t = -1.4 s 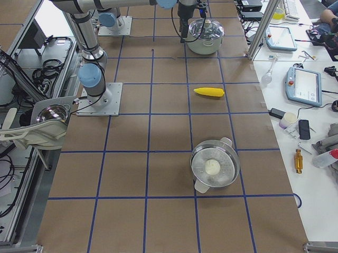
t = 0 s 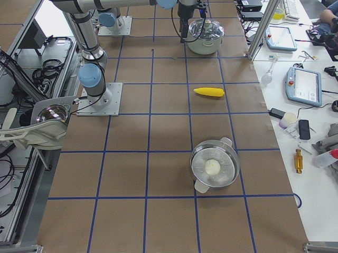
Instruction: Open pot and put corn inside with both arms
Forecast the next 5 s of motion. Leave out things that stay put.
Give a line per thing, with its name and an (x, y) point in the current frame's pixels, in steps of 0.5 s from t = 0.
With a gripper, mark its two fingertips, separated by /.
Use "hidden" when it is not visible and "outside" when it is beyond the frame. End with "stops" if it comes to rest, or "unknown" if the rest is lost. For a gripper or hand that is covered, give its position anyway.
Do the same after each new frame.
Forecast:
yellow corn cob: (209, 92) (209, 92) (209, 92) (209, 92) (209, 92) (209, 92) (209, 92) (209, 92) (209, 92) (210, 89) (215, 67)
glass pot lid: (206, 28) (206, 28) (206, 28) (206, 28) (206, 28) (206, 28) (206, 28) (206, 28) (206, 28) (206, 26) (199, 16)
left gripper: (183, 43)/(183, 38) (183, 43)/(183, 38) (182, 44)/(183, 38) (184, 46)/(184, 40) (192, 54)/(192, 49) (200, 63)/(200, 57) (205, 79)/(205, 72) (209, 92)/(209, 86) (209, 97)/(209, 89) (209, 94)/(210, 88) (215, 71)/(215, 65)

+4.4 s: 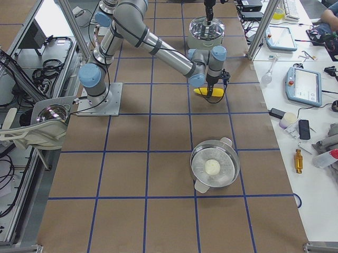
yellow corn cob: (209, 92) (215, 70) (220, 46) (214, 31) (209, 26) (208, 30) (208, 36) stops
glass pot lid: (206, 27) (200, 17) (192, 7) (187, 11) (184, 14) stops
left gripper: (209, 96)/(209, 90) (215, 74)/(215, 68) (220, 49)/(219, 44) (215, 34)/(214, 29) (210, 28)/(209, 24) (211, 27)/(209, 22) (210, 29)/(207, 24) (198, 43)/(198, 38) (189, 46)/(189, 40) (180, 49)/(181, 43) (179, 48)/(180, 43)

